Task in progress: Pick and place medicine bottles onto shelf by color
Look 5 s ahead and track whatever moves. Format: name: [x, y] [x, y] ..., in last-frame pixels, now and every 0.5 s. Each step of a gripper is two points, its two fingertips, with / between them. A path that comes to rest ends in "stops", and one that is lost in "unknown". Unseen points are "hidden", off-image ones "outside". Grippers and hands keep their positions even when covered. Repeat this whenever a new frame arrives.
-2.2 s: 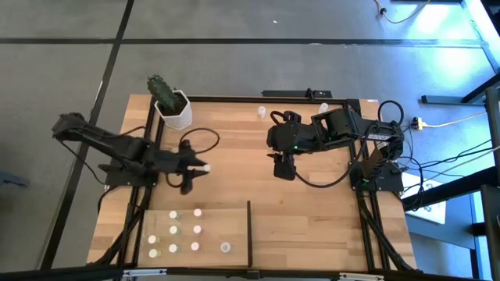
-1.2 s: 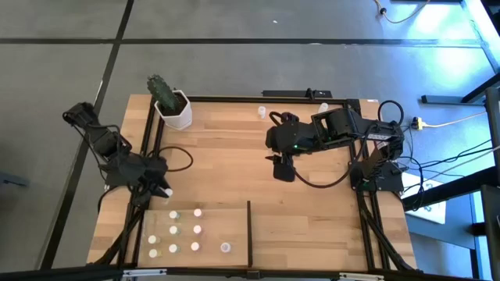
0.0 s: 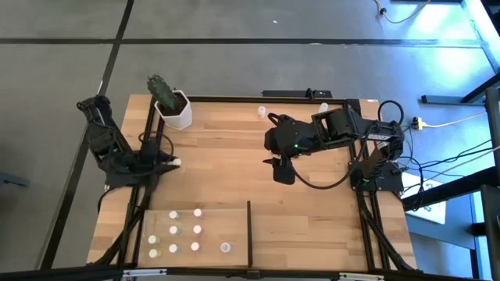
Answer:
yellow medicine bottle with white cap: [173, 162] [183, 168] [186, 171] [190, 173] [191, 171] stops
robot's left gripper: [179, 162]/[179, 168] [187, 166]/[189, 171] [191, 165]/[195, 169] [194, 169]/[197, 172] [192, 166]/[196, 170] [195, 167]/[199, 170] [195, 168]/[199, 171] [194, 165]/[198, 168] [193, 164]/[199, 169] [191, 166]/[200, 173] [188, 167]/[196, 175]

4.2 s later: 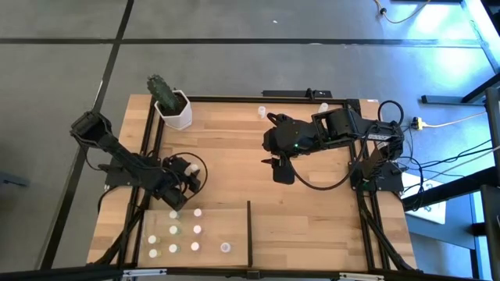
robot's left gripper: [191, 164]/[200, 170] [190, 168]/[199, 176] [186, 165]/[195, 174] [182, 168]/[189, 178] [188, 161]/[196, 169] [192, 163]/[200, 171] [192, 164]/[198, 171] [193, 166]/[197, 169] [176, 173]/[179, 177] [157, 185]/[160, 190] [150, 200]/[152, 206]

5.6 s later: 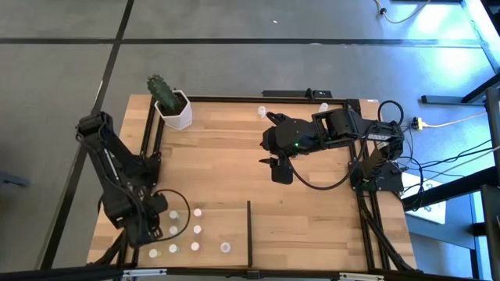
robot's left gripper: [153, 215]/[155, 220] [153, 216]/[156, 223] [152, 214]/[157, 225] [150, 210]/[155, 223] [156, 193]/[161, 205] [170, 167]/[174, 179] [182, 137]/[189, 149] [193, 122]/[201, 132] [192, 116]/[201, 126] [193, 116]/[202, 126] [199, 114]/[209, 124]
robot's right gripper: [260, 161]/[261, 146] [260, 161]/[261, 146] [260, 161]/[261, 146] [260, 161]/[261, 146] [260, 161]/[261, 146] [260, 161]/[261, 146] [258, 153]/[260, 138] [263, 115]/[270, 105] [261, 113]/[270, 107] stops

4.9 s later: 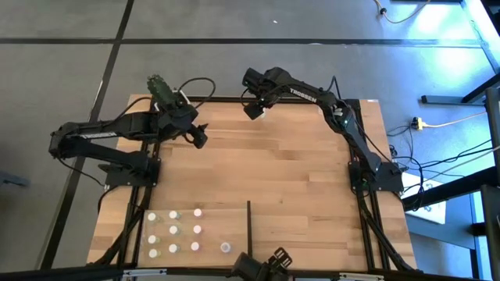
robot's left gripper: [198, 115]/[207, 125] [200, 113]/[209, 123] [210, 111]/[219, 122] [229, 113]/[235, 124] stops
robot's right gripper: [259, 113]/[267, 107] [259, 113]/[268, 107] [264, 114]/[272, 107] [270, 97]/[278, 89] [268, 100]/[276, 93] [270, 99]/[278, 92] [287, 95]/[296, 89] [273, 105]/[283, 96] [263, 109]/[267, 95] [264, 117]/[264, 103] [262, 119]/[262, 104]

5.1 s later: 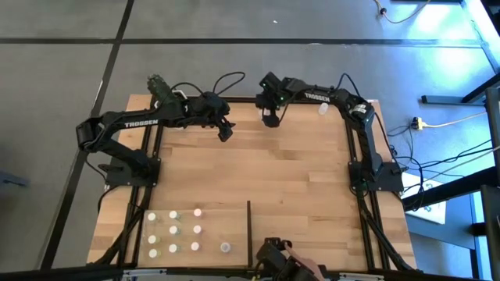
pale lilac medicine bottle with white cap: [262, 112] [262, 112] [262, 112] [258, 115] [253, 117] [247, 126] [238, 143] [229, 160] [225, 171] [224, 177] [223, 182]
robot's left gripper: [229, 114]/[235, 124] [229, 114]/[235, 124] [229, 114]/[235, 124] [229, 114]/[235, 124] [229, 114]/[235, 124] [229, 114]/[235, 124] [211, 122]/[216, 133] [203, 139]/[203, 153] [200, 156]/[197, 170] [208, 167]/[205, 182] [209, 175]/[207, 189]
robot's right gripper: [263, 120]/[263, 106] [262, 119]/[261, 105] [261, 118]/[261, 110] [264, 117]/[264, 112] [263, 117]/[263, 111] [244, 129]/[246, 122] [239, 148]/[241, 140] [227, 162]/[230, 154] [222, 176]/[224, 168] [220, 176]/[221, 168] [219, 185]/[219, 176]

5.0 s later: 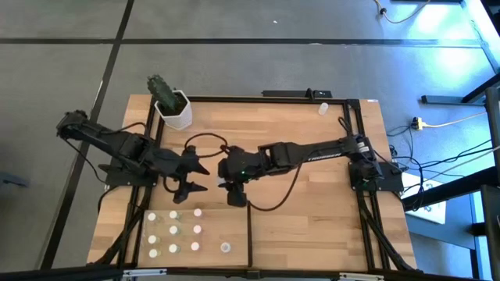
robot's left gripper: [209, 175]/[207, 189] [207, 179]/[205, 193] [206, 179]/[205, 194] [206, 179]/[205, 194] [205, 177]/[203, 192] [211, 170]/[213, 184] [220, 168]/[222, 181] [223, 168]/[224, 180] [224, 170]/[226, 182] [224, 171]/[226, 180] [223, 176]/[224, 181]
robot's right gripper: [219, 185]/[219, 176] [220, 176]/[221, 169] [224, 178]/[225, 170] [223, 179]/[224, 169] [227, 173]/[229, 162] [231, 173]/[233, 161] [238, 181]/[239, 168] [241, 180]/[242, 166] stops

